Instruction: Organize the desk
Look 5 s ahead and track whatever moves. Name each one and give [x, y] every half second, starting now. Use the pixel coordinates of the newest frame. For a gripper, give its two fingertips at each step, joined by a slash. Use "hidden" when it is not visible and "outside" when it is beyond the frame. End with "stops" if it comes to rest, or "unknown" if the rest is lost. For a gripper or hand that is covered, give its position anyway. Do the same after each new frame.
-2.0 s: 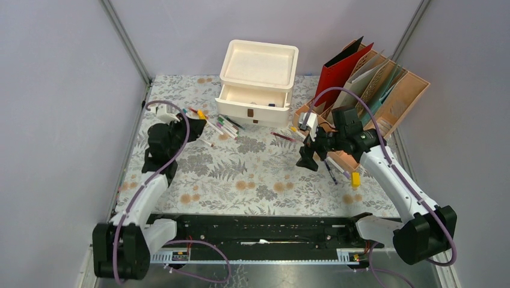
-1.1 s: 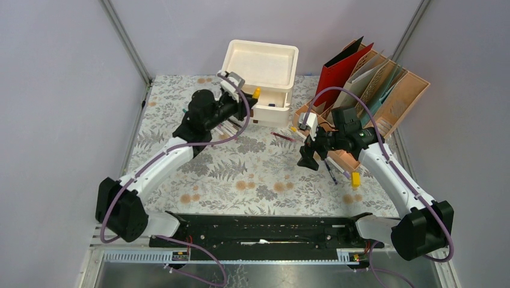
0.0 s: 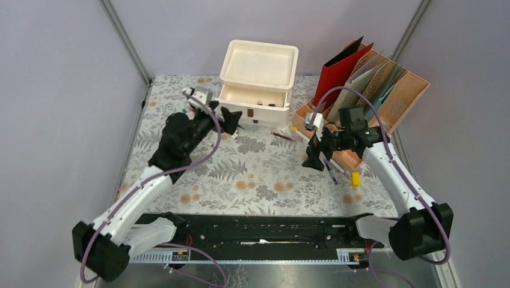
robot's left gripper: [220, 102]/[242, 111] [215, 127]/[234, 134] [227, 129]/[241, 134] [231, 128]/[245, 132] [227, 126]/[243, 131] [243, 130]/[247, 130] [252, 115]/[252, 115] [250, 100]/[252, 98] [243, 110]/[251, 107] [244, 110]/[254, 108] [252, 107]/[258, 107]
robot's right gripper: [303, 164]/[309, 144] [309, 160]/[317, 138] [309, 175]/[312, 152] [308, 158]/[309, 135] [308, 154]/[305, 132] [304, 155]/[305, 135] stops

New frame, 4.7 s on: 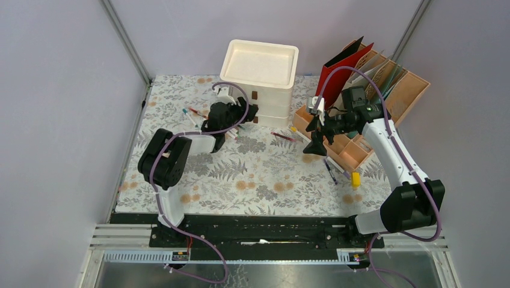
robot's left gripper: [248, 108]/[257, 107] [255, 107]/[255, 107] [253, 110]/[253, 110] [252, 115]/[252, 115] [247, 118]/[254, 118] [251, 106]/[260, 107] [253, 110]/[258, 110] [252, 110]/[258, 110] [251, 106]/[257, 106] stops

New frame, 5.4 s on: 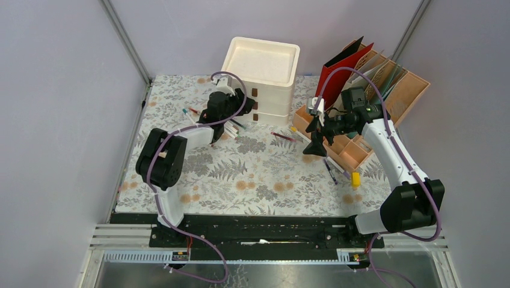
robot's left gripper: [247, 102]/[254, 101] [253, 108]/[260, 106] [256, 106]/[258, 105] [257, 107]/[257, 107] [255, 111]/[255, 111] [251, 121]/[251, 121] [242, 127]/[247, 127] [212, 127]/[230, 126] [201, 122]/[223, 125] [197, 128]/[219, 132] [195, 128]/[217, 131]
robot's right gripper: [303, 152]/[305, 132] [303, 152]/[305, 132] [303, 152]/[305, 132] [303, 152]/[305, 132] [303, 152]/[305, 132] [303, 152]/[305, 132] [303, 152]/[305, 132] [309, 161]/[315, 141] [320, 175]/[331, 160] [326, 174]/[331, 169] [329, 172]/[330, 171]

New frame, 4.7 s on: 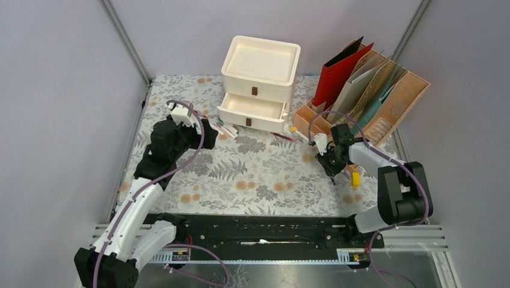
dark blue pen: [329, 173] [326, 171] [306, 146] [268, 104] hidden hidden hidden hidden hidden hidden hidden
robot's right gripper: [328, 174]/[331, 171] [329, 171]/[329, 171] [311, 147]/[311, 147] [269, 104]/[269, 104] [259, 107]/[260, 98] [257, 124]/[260, 105] [281, 159]/[282, 140] [287, 146]/[296, 129] [288, 144]/[294, 132] [290, 145]/[294, 134] [290, 144]/[293, 138]

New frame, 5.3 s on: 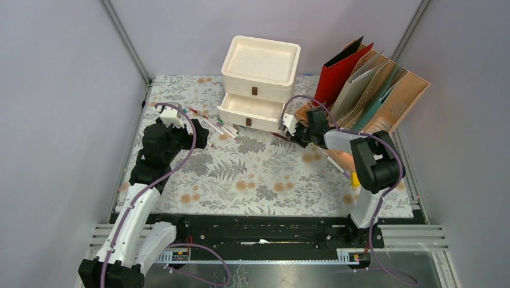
dark red pen: [284, 138] [284, 144] [281, 154] [277, 157] [275, 158] [267, 138] [259, 118] [259, 112] [258, 107] stops
robot's left gripper: [185, 129]/[208, 130] [185, 129]/[208, 130] [185, 129]/[208, 130] [185, 129]/[208, 130] [186, 129]/[208, 130] [185, 129]/[208, 130] [185, 129]/[207, 130] [185, 128]/[207, 130] [186, 131]/[208, 129] [191, 130]/[209, 122] [187, 130]/[204, 116]
robot's right gripper: [291, 141]/[291, 140] [292, 147]/[293, 146] [289, 156]/[289, 155] [281, 161]/[281, 156] [276, 160]/[276, 160] [265, 141]/[265, 140] [258, 104]/[258, 103] [254, 111]/[260, 97] [265, 147]/[268, 129] [287, 160]/[289, 139] [288, 161]/[290, 140]

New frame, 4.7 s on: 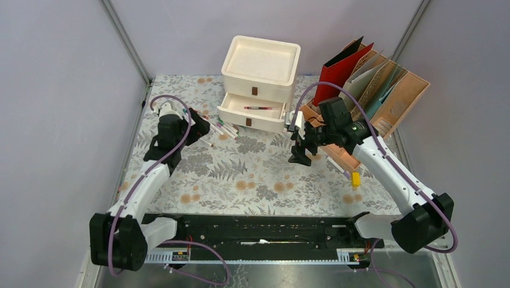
orange-red pen: [198, 114] [198, 114] [198, 114] [198, 114] [198, 114] [197, 114] [196, 113] [205, 112] [237, 98] [255, 95] [262, 101]
robot's left gripper: [191, 134]/[208, 123] [185, 122]/[200, 106] [193, 113]/[204, 102] [194, 117]/[200, 111] [196, 116]/[198, 115] [196, 117]/[197, 117] [194, 114]/[195, 113] [207, 117]/[208, 117] [241, 105]/[242, 107] [247, 99]/[249, 102] [240, 90]/[256, 107]

